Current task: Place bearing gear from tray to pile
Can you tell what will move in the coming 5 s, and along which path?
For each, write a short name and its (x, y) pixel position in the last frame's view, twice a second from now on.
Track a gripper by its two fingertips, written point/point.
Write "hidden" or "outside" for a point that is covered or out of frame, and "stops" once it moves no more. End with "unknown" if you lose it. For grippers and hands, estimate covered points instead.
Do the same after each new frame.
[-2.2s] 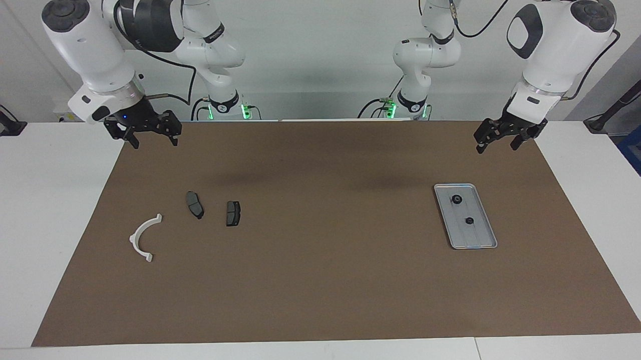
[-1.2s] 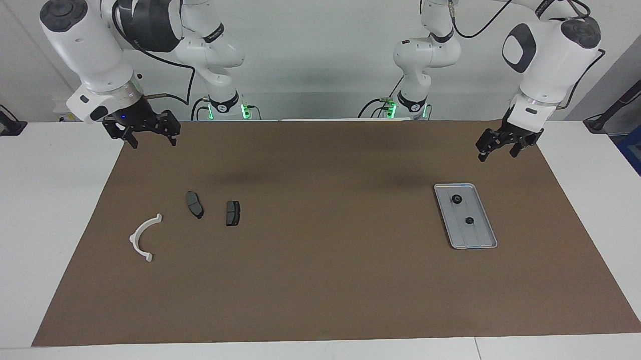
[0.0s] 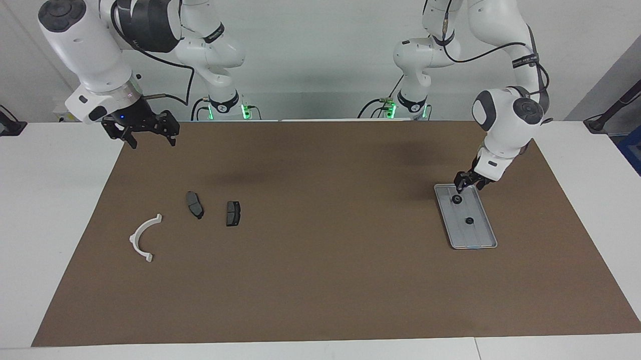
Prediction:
larger black bearing gear: (457, 199) (457, 199) (457, 199) (455, 199) (435, 197) (388, 193) (342, 197) (329, 207) (334, 210) stops
robot's left gripper: (461, 192)/(479, 188) (454, 200)/(471, 196) (452, 203)/(467, 200) (453, 203)/(462, 201) (445, 200)/(454, 197) (387, 194)/(396, 189) (333, 201)/(341, 196) (331, 212)/(339, 207) (333, 213)/(341, 208) stops

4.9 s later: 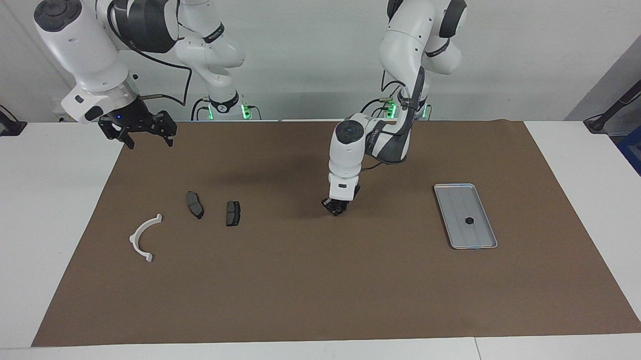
robot's left gripper: (334, 215)/(342, 211) (334, 216)/(342, 211) (338, 218)/(357, 203) (405, 196)/(430, 184) (455, 203)/(478, 197) (467, 214)/(478, 211) (470, 220)/(478, 218) (467, 222)/(481, 218) (466, 222)/(478, 219) (464, 222)/(476, 219) (465, 222)/(471, 221)
robot's right gripper: (133, 146)/(169, 144) (133, 146)/(169, 144) (133, 146)/(168, 144) (130, 151)/(166, 149) (138, 179)/(175, 175) (219, 218)/(254, 215) (309, 200)/(340, 199) (327, 205)/(355, 205) (330, 212)/(357, 211) (323, 214)/(348, 213) (322, 210)/(347, 209)

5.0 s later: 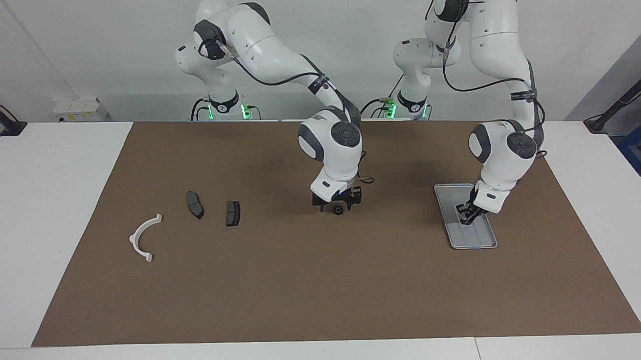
larger black bearing gear: (339, 210) (339, 210) (339, 210) (339, 210) (339, 210) (338, 209) (314, 208) (237, 212) (167, 225) (172, 235) (176, 240)
smaller black bearing gear: (466, 220) (441, 214) (443, 212) (444, 210) (445, 210) (444, 210) (424, 208) (371, 207) (337, 217) (339, 222) (340, 224)
robot's left gripper: (465, 222)/(471, 221) (439, 215)/(445, 212) (443, 212)/(449, 209) (445, 212)/(451, 209) (445, 212)/(450, 209) (444, 212)/(450, 209) (433, 212)/(438, 209) (364, 206)/(370, 203) (338, 221)/(344, 218) (338, 224)/(344, 221) (338, 227)/(343, 224)
robot's right gripper: (323, 210)/(347, 209) (323, 209)/(348, 208) (326, 209)/(350, 208) (326, 211)/(350, 209) (327, 211)/(348, 209) (331, 212)/(344, 211) (324, 210)/(335, 210) (222, 214)/(235, 212) (157, 227)/(170, 223) (169, 237)/(181, 234) (171, 242)/(182, 239)

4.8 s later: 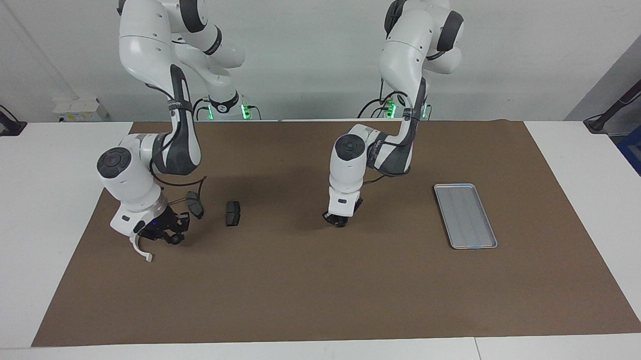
robot's left gripper: (338, 226)/(343, 223) (337, 228)/(344, 224) (362, 224)/(383, 207) (468, 159)/(492, 144) (489, 131)/(518, 121) (498, 138)/(527, 130) (495, 138)/(524, 130) stops
robot's right gripper: (170, 241)/(181, 238) (172, 245)/(183, 242) (170, 241)/(183, 237) (169, 220)/(203, 212) (268, 197)/(297, 195) (320, 203)/(346, 202) (327, 213)/(352, 211) (330, 220)/(354, 218) (331, 223)/(353, 222) (330, 226)/(353, 225) (337, 227)/(344, 227)

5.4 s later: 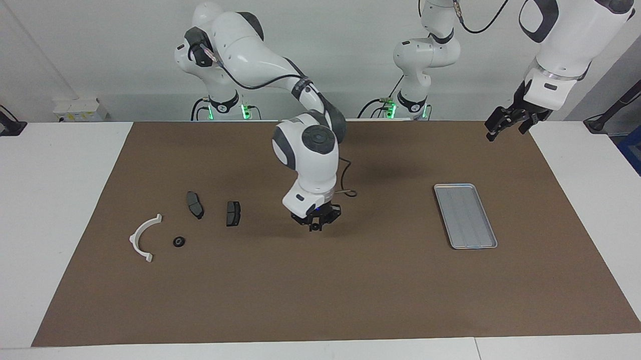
smaller black bearing gear: (316, 227) (229, 238) (191, 243) (206, 237) (210, 238) stops
robot's right gripper: (311, 230)/(319, 229) (209, 245)/(218, 243) (189, 246)/(197, 244) (203, 240)/(211, 238) (206, 240)/(213, 238) (208, 243)/(215, 240) (189, 238)/(217, 231) (154, 212)/(194, 206) (147, 150)/(186, 147) (140, 127)/(178, 127) (140, 128)/(177, 129)

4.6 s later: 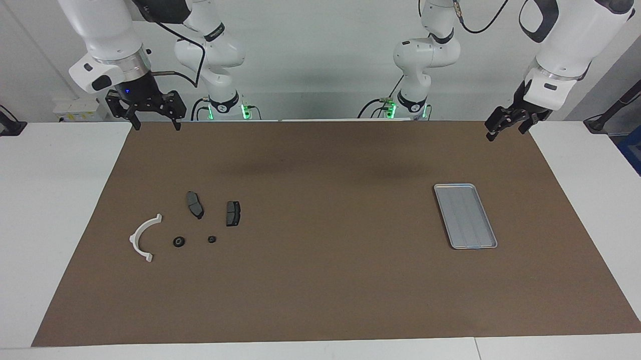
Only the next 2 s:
robot's right gripper: (139, 128)/(176, 128) (141, 128)/(178, 129) (152, 137)/(187, 137) stops

